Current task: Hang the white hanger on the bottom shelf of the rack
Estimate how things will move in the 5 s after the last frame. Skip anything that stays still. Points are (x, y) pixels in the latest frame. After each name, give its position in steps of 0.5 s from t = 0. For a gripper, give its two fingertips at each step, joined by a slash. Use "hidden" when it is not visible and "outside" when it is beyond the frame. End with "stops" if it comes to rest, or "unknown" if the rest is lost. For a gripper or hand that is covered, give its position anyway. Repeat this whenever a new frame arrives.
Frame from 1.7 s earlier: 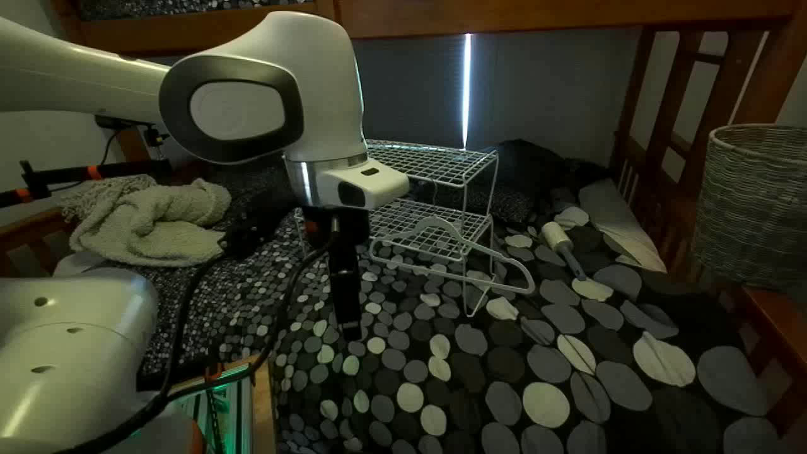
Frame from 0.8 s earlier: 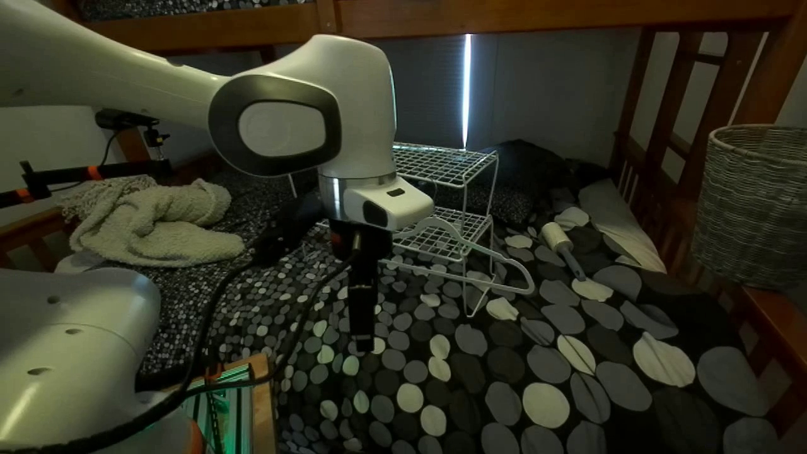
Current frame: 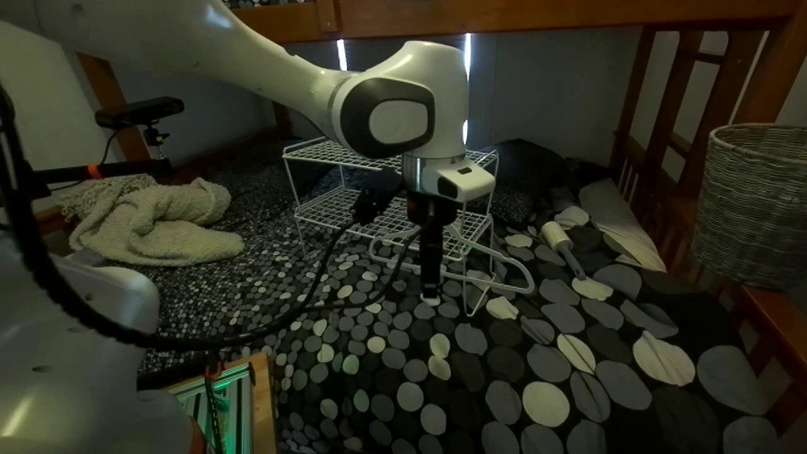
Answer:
gripper: (431, 298)/(432, 268) (437, 293)/(436, 265) (443, 291)/(442, 262) (466, 289)/(466, 260) (476, 278)/(479, 251) (479, 273)/(485, 247) (479, 272)/(487, 247) (484, 269)/(491, 248) (488, 264)/(490, 257) stops

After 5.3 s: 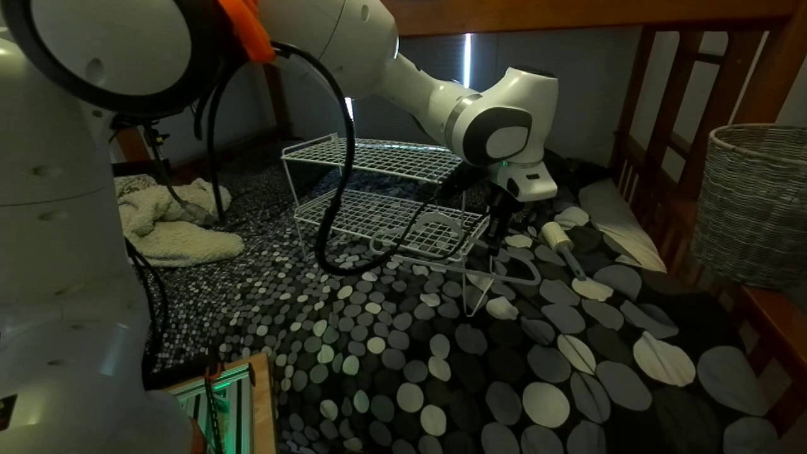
white plastic hanger: (454, 252) (455, 252) (445, 253) (439, 256) (435, 259) (439, 258) (448, 258) (461, 254) (471, 246) (471, 247) (473, 258)
gripper: (493, 255)/(494, 254) (493, 256)/(494, 255) (482, 261)/(483, 260) (475, 267)/(476, 267) (464, 269)/(465, 268) (470, 266)/(472, 265) (478, 261)/(479, 260) (490, 257)/(491, 256) (506, 240)/(507, 239) (504, 242)/(505, 241) (511, 250)/(511, 248)

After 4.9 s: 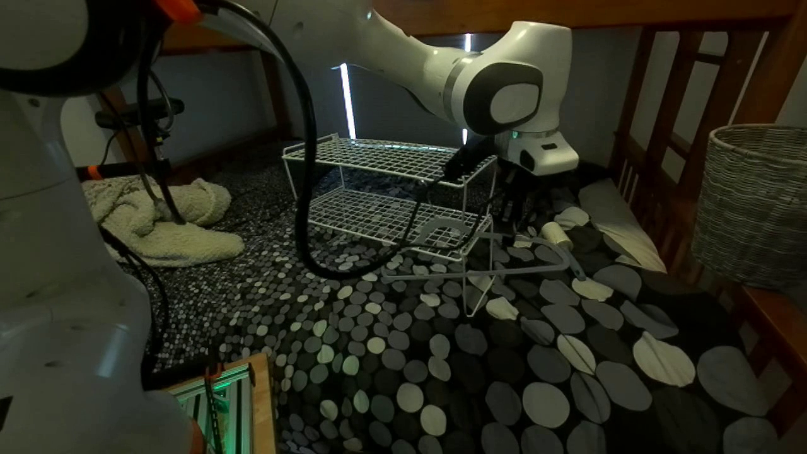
white plastic hanger: (470, 252) (482, 275) (501, 299) (497, 297) (494, 294) (491, 292) stops
gripper: (509, 246)/(509, 245) (523, 265)/(523, 263) (546, 294)/(547, 292) (543, 275)/(542, 274) (544, 273)/(543, 271) (533, 259)/(532, 258) (533, 251)/(532, 250) (527, 251)/(526, 250) (527, 251)/(526, 250) (524, 249)/(522, 248) (522, 246)/(520, 245)

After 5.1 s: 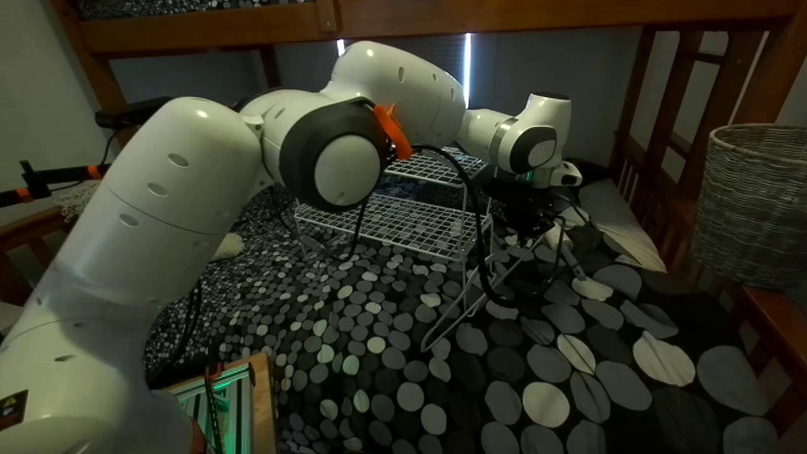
white plastic hanger: (489, 286) (492, 285) (491, 284) (490, 286) (495, 292) (501, 299) (498, 298) (493, 294) (489, 294) stops
gripper: (523, 246)/(522, 246) (523, 246)/(522, 245) (521, 244)/(520, 244) (524, 246)/(522, 246) (532, 249)/(531, 249) (535, 252)/(533, 251) (529, 254)/(527, 253) (530, 253)/(529, 252) (531, 253)/(530, 252) (535, 256)/(527, 247) (541, 255)/(526, 237)

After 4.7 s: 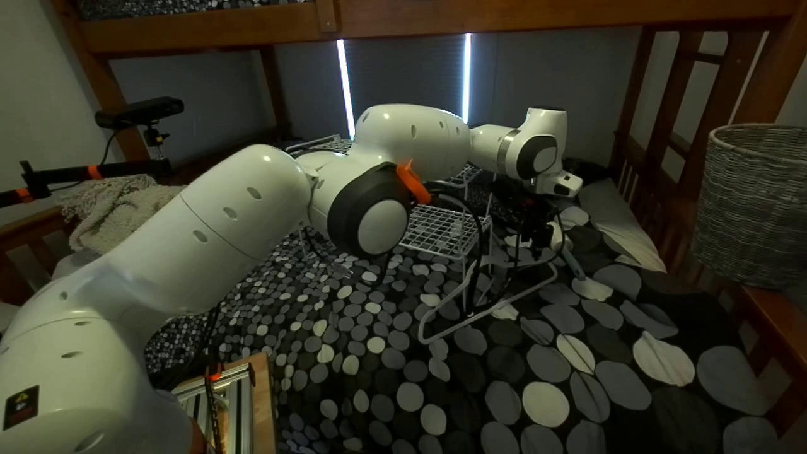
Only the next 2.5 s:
gripper: (537, 257)/(526, 243) (546, 252)/(530, 234) (575, 238)/(549, 221) (567, 212)/(537, 193) (559, 183)/(524, 167) (562, 156)/(523, 142)

